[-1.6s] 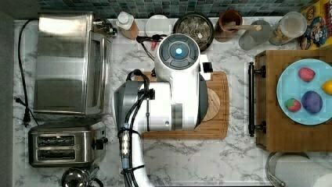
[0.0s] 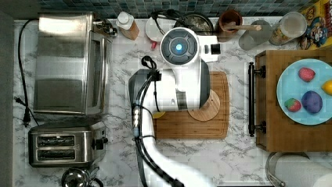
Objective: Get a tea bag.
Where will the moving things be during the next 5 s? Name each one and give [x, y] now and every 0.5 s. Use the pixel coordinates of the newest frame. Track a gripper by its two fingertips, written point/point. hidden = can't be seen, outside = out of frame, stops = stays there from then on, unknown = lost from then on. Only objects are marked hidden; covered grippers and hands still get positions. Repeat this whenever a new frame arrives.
gripper: [192, 56]/[181, 47] [197, 55]/[180, 38] [198, 36]/[180, 18] [203, 33]/[186, 15] [204, 33]/[188, 16] [198, 30]/[191, 23] [195, 23]/[192, 20] [192, 25]/[189, 22] [190, 49]/[186, 46] [188, 63]/[184, 60] [181, 74]/[176, 71]

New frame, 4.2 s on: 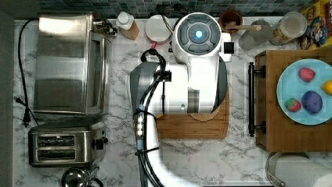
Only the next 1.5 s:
gripper: [190, 57]/[186, 53] [184, 67]/[180, 64] [180, 78]/[176, 75] [181, 81]/[177, 78]

